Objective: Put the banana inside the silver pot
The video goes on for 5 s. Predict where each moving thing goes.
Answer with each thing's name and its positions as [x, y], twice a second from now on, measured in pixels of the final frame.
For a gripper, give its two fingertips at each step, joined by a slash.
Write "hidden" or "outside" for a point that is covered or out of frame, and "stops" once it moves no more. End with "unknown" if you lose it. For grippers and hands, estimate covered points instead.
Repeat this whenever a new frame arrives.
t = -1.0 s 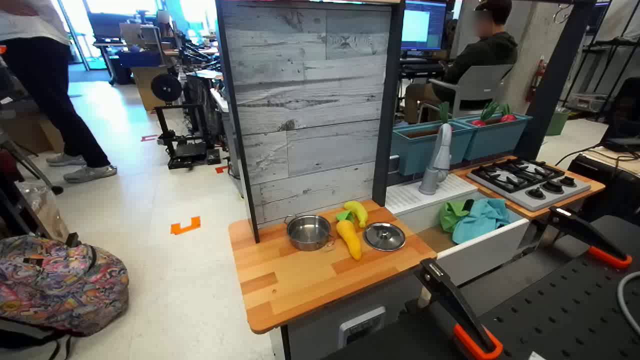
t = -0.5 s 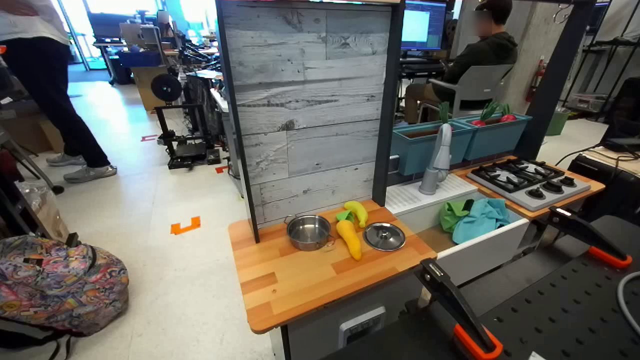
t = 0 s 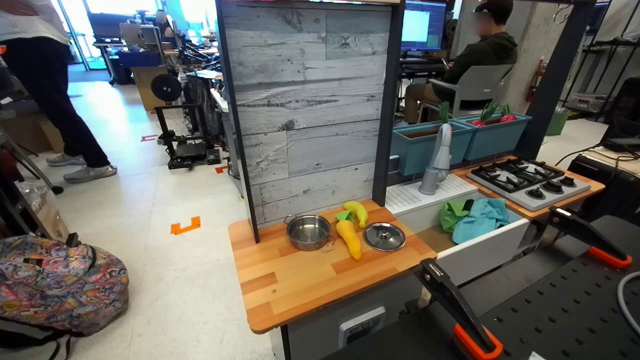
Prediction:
gripper: outside [517, 43]/[479, 47] [456, 117]/[424, 115] [427, 160]/[397, 159] [419, 180]/[389, 182] [419, 180]/[389, 182] [406, 200]/[374, 204] [394, 205]/[362, 209] [384, 200]/[352, 203] [375, 209]/[343, 212] [370, 216]/[345, 217]

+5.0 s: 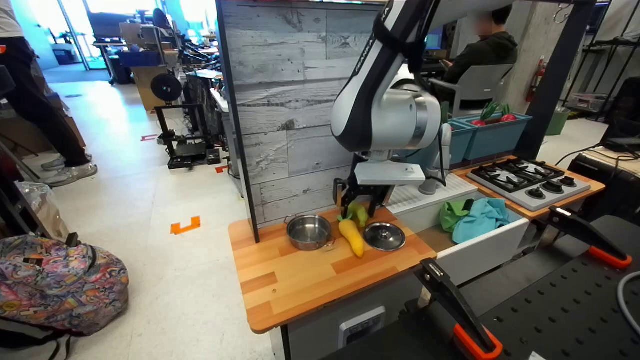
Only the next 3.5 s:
yellow toy banana: [358, 211] [353, 210] [348, 210] [337, 212] [326, 214] [318, 218] [314, 226] [310, 228]
gripper: [370, 216]/[345, 217] [363, 219]/[353, 220] [359, 220]/[349, 222] [348, 213]/[338, 216] [338, 210]/[328, 213] [329, 223]/[319, 228] [329, 226]/[313, 233] [337, 219]/[305, 235]

